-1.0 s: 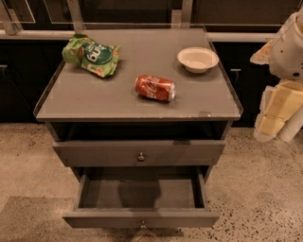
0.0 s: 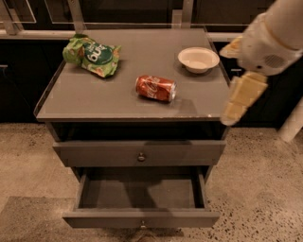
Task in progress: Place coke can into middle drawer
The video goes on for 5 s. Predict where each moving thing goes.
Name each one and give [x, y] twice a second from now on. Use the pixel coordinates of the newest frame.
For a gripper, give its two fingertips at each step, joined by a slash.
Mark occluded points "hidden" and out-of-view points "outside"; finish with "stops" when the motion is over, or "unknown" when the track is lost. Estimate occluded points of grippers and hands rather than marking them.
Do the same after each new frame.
red coke can: [155, 88] [155, 88] [155, 88] [155, 88] [155, 88] [154, 90] [152, 92] [151, 93] [151, 94] [158, 89] [172, 106]
robot gripper: [228, 121]/[222, 53] [197, 113]/[193, 57] [199, 118]/[197, 62] [182, 119]/[183, 70] [164, 120]/[169, 78] [158, 113]/[161, 79] [151, 106]/[153, 80] [146, 101]/[148, 81] [147, 99]/[148, 82] [154, 95]/[155, 76] [166, 111]/[169, 92]

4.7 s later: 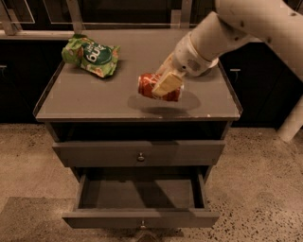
red coke can: [160, 87] [178, 116] [195, 144] [196, 149] [194, 160] [191, 174] [190, 178] [190, 179] [185, 183] [180, 186] [178, 188]
robot gripper: [157, 93]/[157, 74] [171, 120]/[176, 100] [186, 147]/[195, 127] [187, 152]/[196, 133] [185, 162]/[194, 146] [182, 175]/[191, 162] [182, 178]/[191, 168] [182, 179]/[190, 170] [177, 183]/[186, 175] [173, 185]/[181, 179] [171, 186]/[179, 180]

